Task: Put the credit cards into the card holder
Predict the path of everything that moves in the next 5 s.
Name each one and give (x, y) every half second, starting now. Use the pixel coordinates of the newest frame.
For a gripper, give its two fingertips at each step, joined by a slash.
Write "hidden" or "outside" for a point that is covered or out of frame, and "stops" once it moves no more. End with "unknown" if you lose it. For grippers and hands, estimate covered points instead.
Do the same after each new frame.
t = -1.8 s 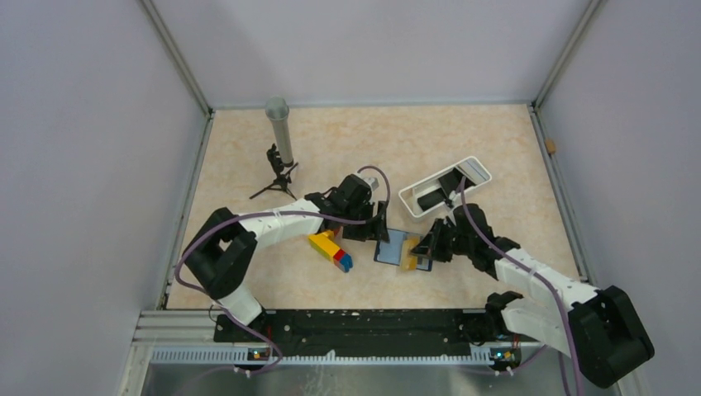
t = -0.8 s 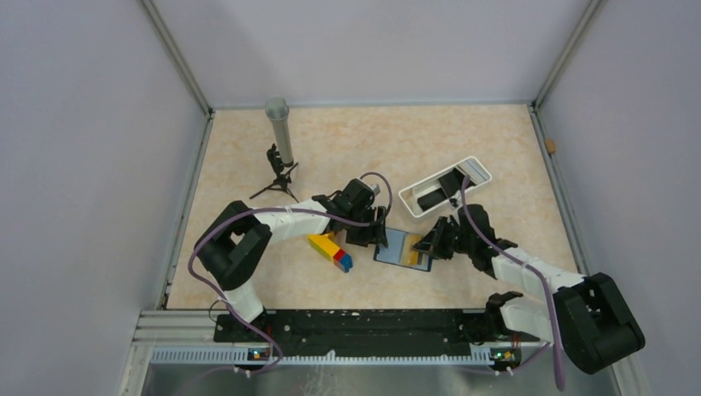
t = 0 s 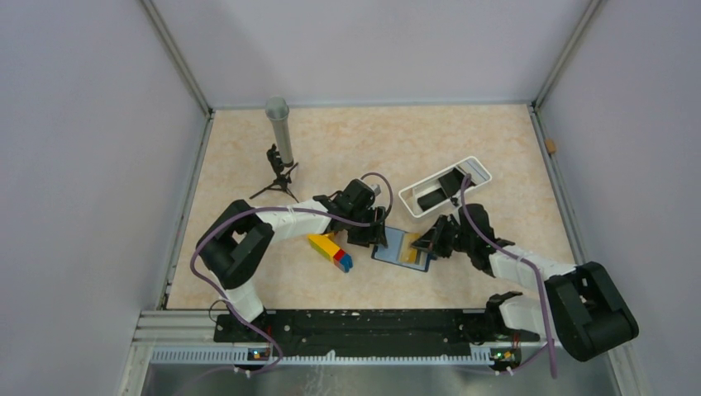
robot's right gripper: (412, 244)/(412, 244) (412, 244)/(412, 244) (410, 243)/(410, 243) (410, 246)/(410, 246) (409, 244)/(409, 244) (408, 242)/(408, 242) (406, 244)/(406, 244) (397, 242)/(398, 243) (409, 239)/(419, 243) (413, 245)/(419, 247) (405, 246)/(408, 247)

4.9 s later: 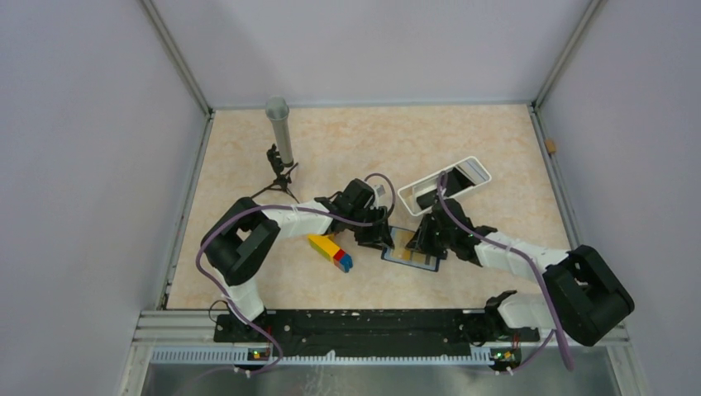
robot's left gripper: (384, 247)/(394, 246) (386, 249)/(395, 248) (361, 232)/(384, 230) (335, 200)/(361, 200) (330, 203)/(357, 205) stops
robot's right gripper: (407, 246)/(410, 247) (398, 240)/(403, 242) (410, 213)/(424, 216) (410, 193)/(423, 194) (406, 200)/(417, 201) (401, 197)/(410, 198) (402, 195)/(406, 196) stops

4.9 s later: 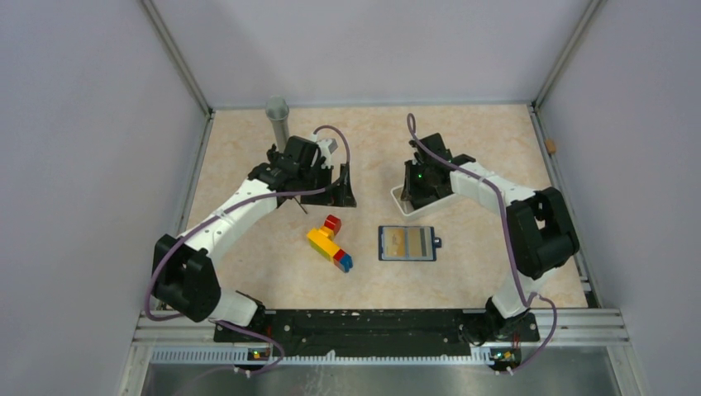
gold credit card with black stripe: (407, 202) (407, 202) (407, 202) (406, 202) (406, 202) (404, 202) (402, 202) (401, 202) (400, 199) (404, 192) (397, 191)
robot's left gripper: (328, 202)/(354, 204) (327, 202)/(354, 204) (327, 202)/(354, 203) (327, 202)/(354, 203) (327, 202)/(354, 203) (327, 202)/(354, 203) (327, 202)/(353, 203) (327, 202)/(353, 204) (327, 202)/(353, 204) (325, 199)/(352, 201) (349, 189)/(365, 193)
robot's right gripper: (401, 199)/(404, 199) (402, 199)/(403, 199) (400, 197)/(402, 197) (398, 198)/(400, 198) (401, 194)/(412, 194) (395, 200)/(405, 200) (393, 199)/(400, 199) (393, 197)/(398, 197) (395, 195)/(396, 195) (405, 185)/(405, 185) (403, 184)/(403, 184)

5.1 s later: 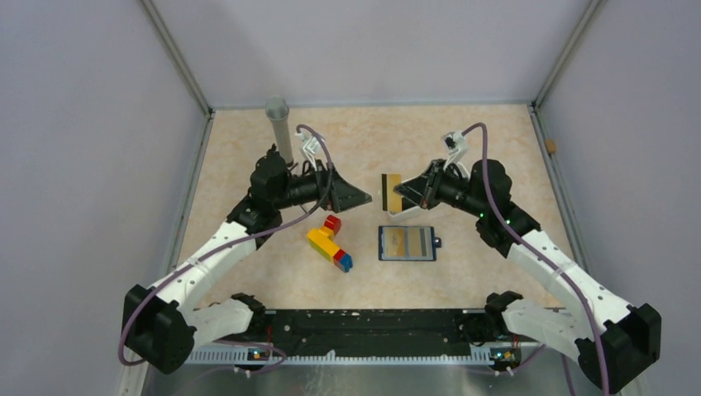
gold credit card with black stripe: (392, 193) (381, 201) (388, 217) (396, 234) (398, 242) (398, 248) stops
robot's left gripper: (359, 192)/(371, 197) (375, 198)/(376, 200) (383, 205)/(383, 205) (397, 230)/(397, 230) (399, 252)/(399, 252) (398, 255)/(398, 255) (401, 253)/(401, 253) stops
robot's right gripper: (395, 187)/(395, 187) (384, 194)/(384, 194) (385, 193)/(385, 193) (420, 213)/(437, 215) (433, 240)/(449, 242) (432, 239)/(442, 240) (439, 238)/(442, 239) stops

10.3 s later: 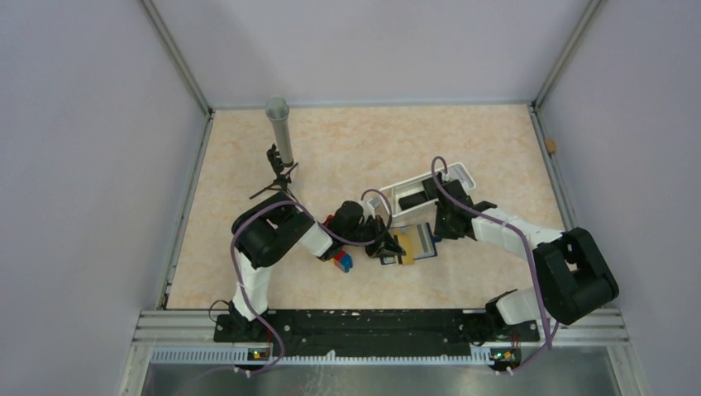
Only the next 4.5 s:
robot's left gripper: (405, 252)/(405, 252) (404, 247)/(404, 247) (406, 246)/(406, 246) (408, 244)/(408, 244) (407, 244)/(407, 244) (406, 244)/(406, 244) (407, 243)/(407, 243) (408, 244)/(409, 244) (402, 243)/(410, 239) (391, 242)/(403, 239)

